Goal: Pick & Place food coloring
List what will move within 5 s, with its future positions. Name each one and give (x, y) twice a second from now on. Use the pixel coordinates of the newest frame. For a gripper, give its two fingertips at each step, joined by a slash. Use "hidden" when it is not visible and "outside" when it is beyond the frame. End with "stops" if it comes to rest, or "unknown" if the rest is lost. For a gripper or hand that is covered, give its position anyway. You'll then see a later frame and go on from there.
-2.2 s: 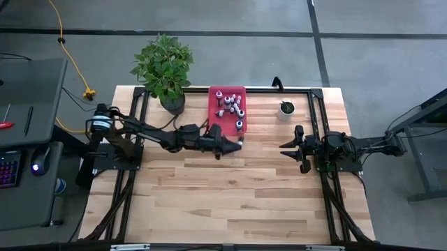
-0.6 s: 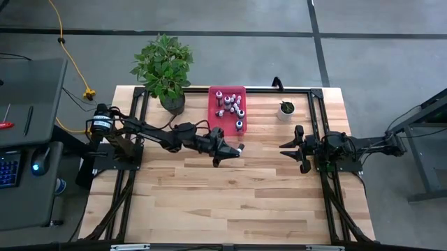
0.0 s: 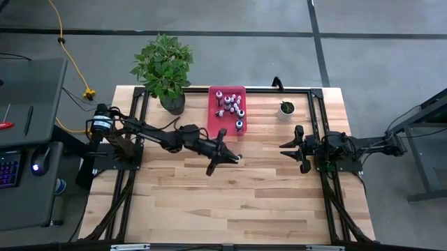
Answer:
small food coloring bottle: (238, 158) (234, 148) (224, 138) (223, 130) (224, 128) (224, 127) stops
robot's left gripper: (236, 163)/(237, 162) (234, 150)/(235, 149) (223, 141)/(224, 140) (225, 132)/(225, 131) (224, 127)/(224, 126) (221, 128)/(221, 127) (226, 127)/(226, 126) (226, 128)/(226, 127) (226, 132)/(227, 126) (227, 131)/(228, 125) (231, 138)/(231, 138)

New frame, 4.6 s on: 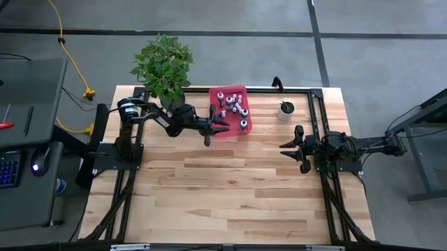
robot's left gripper: (229, 131)/(229, 127) (231, 141)/(231, 141) (224, 157)/(224, 157) (208, 172)/(208, 172) (181, 198)/(181, 198) (166, 168)/(166, 168) (162, 146)/(162, 146) (152, 156)/(152, 156) (160, 158)/(160, 158) (169, 154)/(169, 154) (173, 153)/(173, 153)

